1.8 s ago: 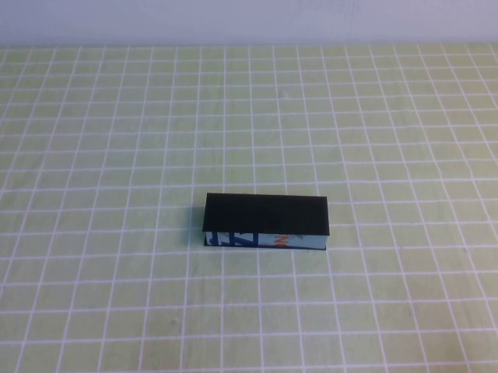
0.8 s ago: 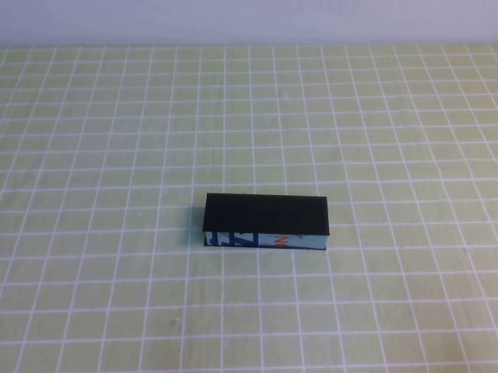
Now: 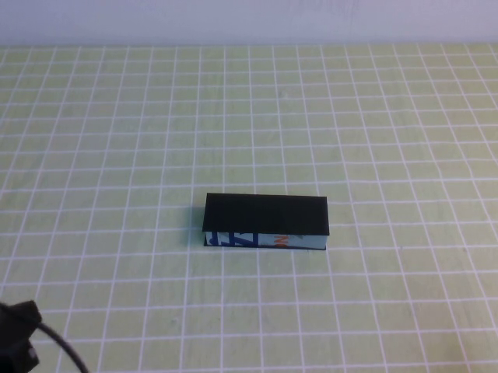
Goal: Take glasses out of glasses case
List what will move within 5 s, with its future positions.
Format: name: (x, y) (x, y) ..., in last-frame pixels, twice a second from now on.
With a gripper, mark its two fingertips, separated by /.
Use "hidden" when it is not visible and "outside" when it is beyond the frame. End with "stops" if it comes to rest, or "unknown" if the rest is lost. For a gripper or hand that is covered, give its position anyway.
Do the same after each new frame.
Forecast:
robot's left gripper: (29, 317)/(29, 317) (88, 225)/(88, 225) (194, 159)/(194, 159) (222, 178)/(222, 178) (223, 192)/(223, 192) (223, 192)/(223, 192) (221, 196)/(221, 196) stops
robot's right gripper: outside outside outside outside outside outside (470, 241)/(470, 241) (305, 235)/(305, 235) (265, 261)/(269, 241) (262, 251)/(265, 227) (260, 247)/(262, 225)

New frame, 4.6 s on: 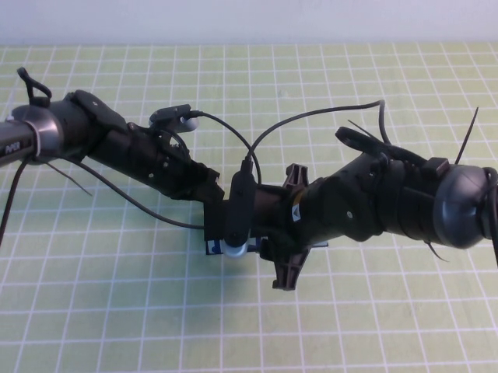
black glasses case with blue patterned side: (267, 224) (266, 224) (265, 221) (263, 226) (263, 229) (263, 229) (263, 229) (263, 225) (265, 210) (265, 220) (265, 212)
robot's left gripper: (221, 199)/(221, 199) (222, 200)/(222, 200) (222, 197)/(222, 197) (186, 139)/(186, 139) (216, 214)/(216, 214) (216, 217)/(216, 217) stops
robot's right gripper: (261, 250)/(265, 226) (260, 243)/(262, 225) (261, 228)/(261, 226) (257, 208)/(258, 207) (258, 204)/(258, 204) (258, 204)/(258, 204) (249, 197)/(256, 186) (267, 236)/(267, 236) (271, 178)/(271, 178) (273, 188)/(273, 188) (267, 192)/(267, 192)

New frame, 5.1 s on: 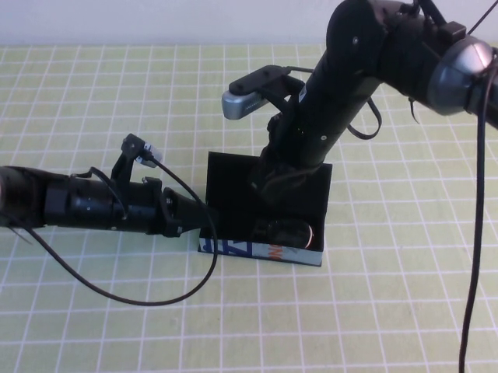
black-framed glasses: (268, 232) (268, 232) (268, 232) (266, 231) (266, 232) (266, 233) (266, 233) (266, 233) (269, 224) (304, 186) (407, 163)
robot's left gripper: (219, 217)/(219, 217) (219, 189)/(219, 189) (216, 181)/(216, 181) (216, 182)/(216, 182) (215, 186)/(215, 186) (215, 187)/(215, 187) (215, 188)/(215, 188) (215, 188)/(215, 188) (215, 188)/(215, 188) (218, 181)/(218, 181) (208, 141)/(208, 141)
robot's right gripper: (267, 192)/(267, 192) (280, 234)/(281, 232) (259, 237)/(263, 217) (261, 234)/(265, 214) (261, 235)/(264, 215) (255, 233)/(257, 214) (259, 236)/(261, 217) (262, 245)/(264, 226) (267, 233)/(267, 228) (277, 187)/(279, 182) (412, 157)/(417, 156)

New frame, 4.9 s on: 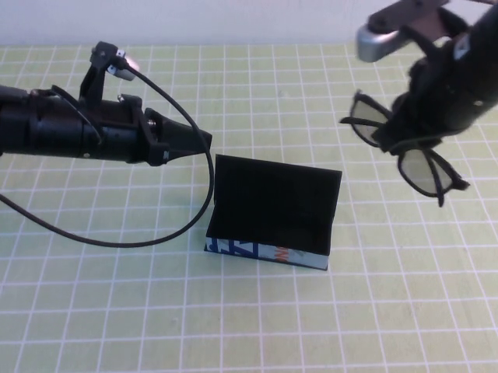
black-framed glasses: (405, 148) (410, 216) (398, 240) stops
robot's left gripper: (209, 143)/(209, 143) (206, 144)/(206, 144) (202, 157)/(202, 157) (201, 159)/(201, 159) (137, 142)/(137, 142) (50, 244)/(50, 244) outside outside stops
robot's right gripper: (391, 145)/(396, 143) (397, 213)/(402, 214) (384, 233)/(398, 235) (404, 212)/(422, 213) outside outside outside outside outside outside outside

